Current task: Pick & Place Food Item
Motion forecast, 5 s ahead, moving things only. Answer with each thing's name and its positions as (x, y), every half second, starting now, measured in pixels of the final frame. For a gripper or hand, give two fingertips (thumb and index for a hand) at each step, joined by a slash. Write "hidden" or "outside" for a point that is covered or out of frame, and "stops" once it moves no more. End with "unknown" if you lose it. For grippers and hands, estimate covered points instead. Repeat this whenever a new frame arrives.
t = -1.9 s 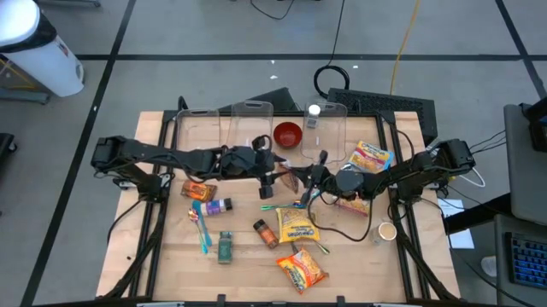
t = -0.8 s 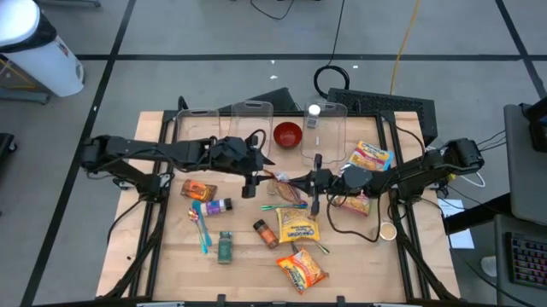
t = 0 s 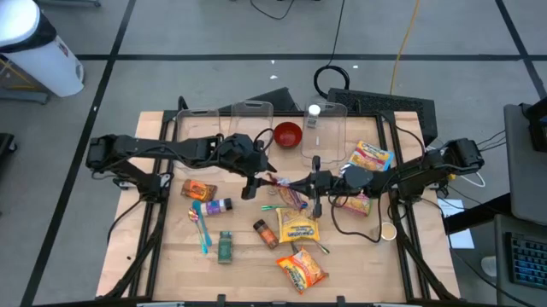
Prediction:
robot's left gripper: (277, 172)/(275, 183) (277, 176)/(277, 177) (276, 177)/(276, 177) (275, 170)/(274, 172) (273, 169)/(272, 179) (274, 174)/(270, 188) (275, 178)/(271, 193) (277, 180)/(273, 195) (276, 182)/(274, 192) (276, 184)/(275, 189) (276, 184)/(276, 185)

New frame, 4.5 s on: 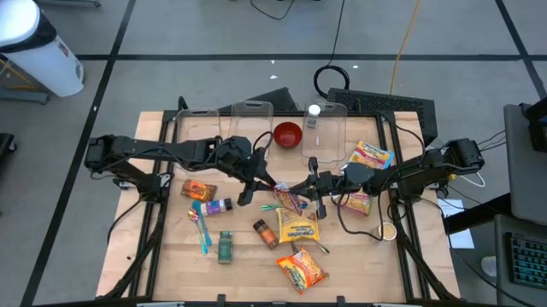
red ramen packet: (287, 198) (286, 197) (286, 196) (278, 184) (264, 164) (254, 144) (253, 128) (252, 115) stops
human hand: outside outside outside outside outside outside outside (215, 299)/(211, 300) (219, 286)/(214, 287) stops
robot's left gripper: (276, 184)/(275, 189) (276, 184)/(276, 185) (276, 184)/(276, 184) (273, 179)/(273, 179) (256, 151)/(256, 151) (245, 129)/(245, 129) (243, 108)/(243, 108) (248, 105)/(248, 106) stops
robot's right gripper: (288, 190)/(288, 190) (288, 190)/(288, 190) (288, 191)/(288, 190) (289, 195)/(287, 184) (287, 189)/(287, 178) (287, 189)/(287, 178) (287, 182)/(288, 172) (290, 176)/(291, 166) stops

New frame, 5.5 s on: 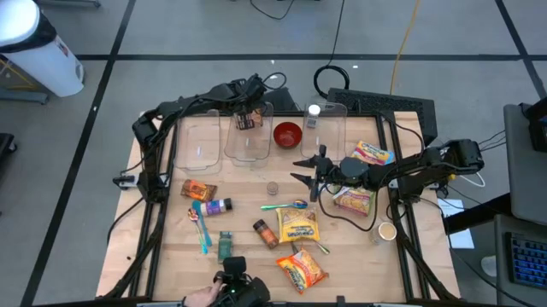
human hand: (220, 280)/(215, 281) (220, 277)/(227, 283) (220, 275)/(228, 281) (222, 278)/(225, 292) outside outside outside outside outside outside outside
robot's left gripper: (246, 105)/(246, 105) (247, 104)/(247, 106) (247, 101)/(248, 106) (248, 98)/(249, 105) (246, 89)/(249, 97) (237, 116)/(239, 123) (259, 156)/(260, 164) stops

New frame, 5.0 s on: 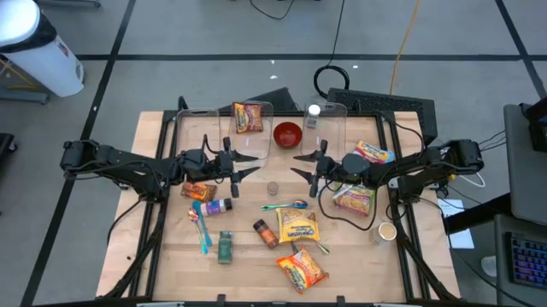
robot's left gripper: (259, 159)/(260, 167) (259, 159)/(260, 167) (259, 159)/(260, 167) (259, 159)/(260, 167) (259, 159)/(260, 167) (259, 160)/(261, 168) (258, 180)/(258, 188) (258, 183)/(258, 191) (259, 178)/(259, 187) (259, 175)/(259, 184) (259, 174)/(259, 182)
robot's right gripper: (290, 167)/(293, 158) (290, 170)/(293, 161) (290, 172)/(292, 163) (291, 166)/(293, 156) (291, 163)/(293, 153) (291, 165)/(293, 155) (290, 179)/(290, 169) (294, 183)/(294, 173) (317, 191)/(317, 182) (325, 196)/(325, 188) (328, 201)/(328, 193)

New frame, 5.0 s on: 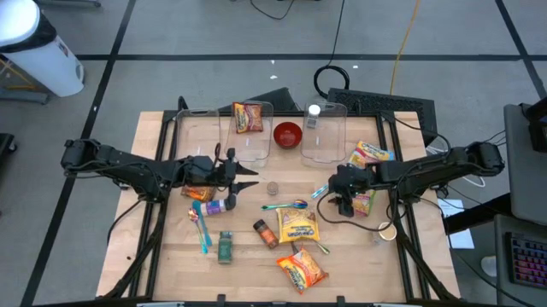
pink and green ramen packet: (355, 200) (355, 200) (355, 202) (350, 209) stops
silver metal spoon: hidden hidden (359, 191) (359, 191) (341, 186) (319, 180) (301, 176) stops
robot's left gripper: (259, 174)/(259, 182) (259, 172)/(259, 181) (259, 172)/(259, 181) (259, 172)/(259, 181) (259, 172)/(259, 180) (260, 170)/(260, 178) (273, 163)/(274, 171) (296, 168)/(296, 180) (302, 171)/(300, 185) (303, 165)/(302, 180) (303, 169)/(303, 176)
robot's right gripper: (328, 201)/(328, 193) (331, 199)/(332, 191) (334, 195)/(334, 190) (334, 188)/(334, 186) (322, 181)/(322, 180) (313, 176)/(313, 174) (300, 169)/(300, 167) stops

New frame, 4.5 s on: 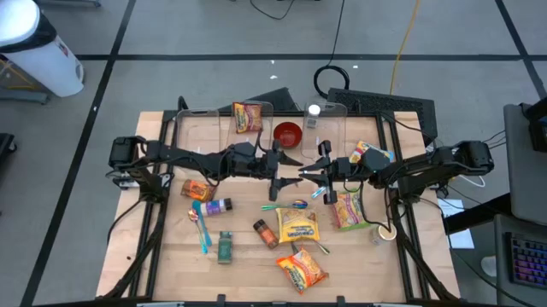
silver metal spoon: (297, 179) (298, 178) (298, 178) (299, 177) (299, 177) (287, 171) (276, 165) (271, 175) (268, 188) (273, 188) (274, 184)
robot's left gripper: (303, 165)/(302, 180) (303, 169)/(303, 176) (303, 172)/(303, 173) (303, 172)/(303, 172) (303, 171)/(303, 172) (302, 170)/(302, 171) (280, 161)/(280, 162) (267, 180)/(267, 181) (268, 191)/(268, 192) (272, 191)/(272, 192) (273, 187)/(273, 188)
robot's right gripper: (299, 173)/(299, 171) (300, 172)/(300, 170) (300, 172)/(300, 170) (300, 173)/(300, 169) (301, 175)/(300, 167) (306, 177)/(305, 161) (304, 174)/(304, 159) (297, 168)/(295, 156) (291, 171)/(285, 161) (287, 178)/(280, 168) (287, 183)/(278, 173)

